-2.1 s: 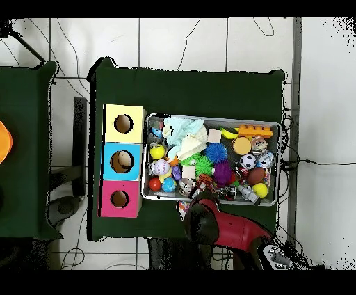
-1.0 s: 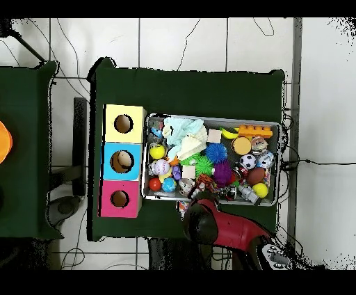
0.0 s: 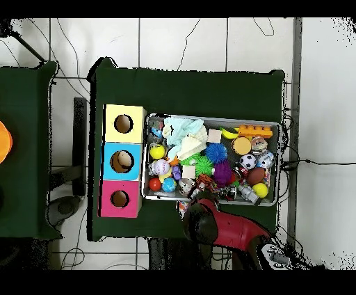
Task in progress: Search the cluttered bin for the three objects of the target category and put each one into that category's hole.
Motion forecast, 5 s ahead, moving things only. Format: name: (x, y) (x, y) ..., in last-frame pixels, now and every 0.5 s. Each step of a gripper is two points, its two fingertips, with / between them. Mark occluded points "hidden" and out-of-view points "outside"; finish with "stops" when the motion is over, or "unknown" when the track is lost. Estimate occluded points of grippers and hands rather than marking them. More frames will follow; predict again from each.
gripper: (201, 187)/(209, 192) (201, 187)/(209, 192) (199, 189)/(207, 194) (201, 186)/(210, 192) (203, 185)/(211, 191) (202, 184)/(211, 190) (199, 188)/(208, 194) (197, 188)/(206, 193) (197, 187)/(206, 192) (197, 186)/(205, 192) (198, 185)/(198, 185)

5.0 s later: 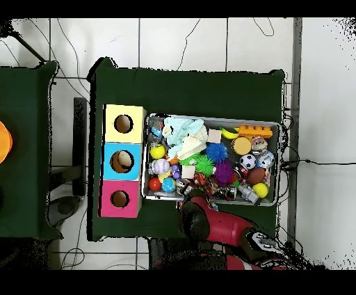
orange striped toy tiger: (200, 180) (200, 180) (201, 180) (207, 178) (213, 173) (218, 170) (216, 168) (209, 166) (207, 163) (209, 155) (210, 152)
colourful polka-dot sock: (210, 188) (210, 188) (211, 187) (215, 186) (219, 185) (222, 184) (221, 184) (218, 184) (217, 183) stops
gripper: (198, 185)/(198, 185) (198, 185)/(198, 185) (199, 186)/(199, 186) (205, 185)/(205, 185) (211, 181)/(211, 181) (214, 178)/(214, 178) (214, 175)/(214, 175) (208, 173)/(208, 173) (205, 169)/(205, 169) (202, 164)/(210, 169) (202, 163)/(211, 168)

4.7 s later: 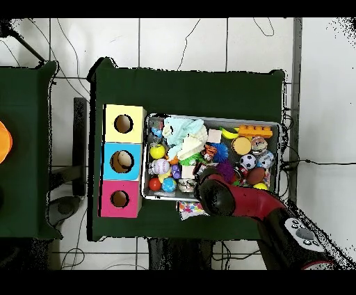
orange striped toy tiger: (210, 152) (209, 151) (207, 150) (207, 150) (206, 149) (205, 149) (204, 149) (204, 148) (213, 147) (214, 154) (193, 166)
gripper: (202, 163)/(211, 168) (202, 163)/(211, 167) (203, 160)/(211, 165) (205, 154)/(214, 159) (205, 151)/(213, 156) (203, 151)/(212, 156) (206, 153)/(206, 153) (205, 152)/(205, 152) (218, 150)/(218, 150) (223, 158)/(223, 158) (201, 171)/(201, 171)

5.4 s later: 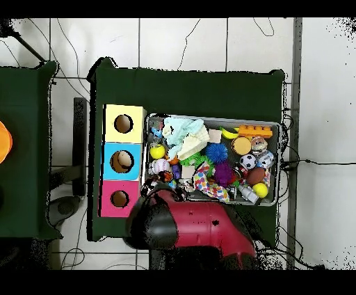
orange striped toy tiger: (166, 177) (139, 186) (120, 198) (123, 192) (131, 186) (131, 186) (132, 188) (133, 194) (133, 207) (126, 218) (114, 233)
gripper: (171, 181)/(171, 181) (144, 190)/(144, 190) (125, 202)/(125, 202) (126, 194)/(126, 194) (139, 187)/(139, 187) (138, 188)/(138, 188) (137, 189)/(137, 189) (139, 197)/(139, 197) (140, 211)/(140, 211) (131, 221)/(131, 221) (118, 237)/(118, 237)

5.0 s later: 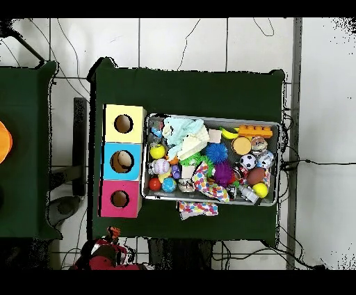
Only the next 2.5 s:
orange striped toy tiger: (114, 233) (115, 233) (118, 230) (119, 227) (118, 221) (121, 219)
gripper: (118, 237)/(118, 237) (119, 237)/(119, 237) (123, 235)/(123, 235) (124, 232)/(124, 232) (122, 225)/(122, 226) (123, 224)/(123, 224)

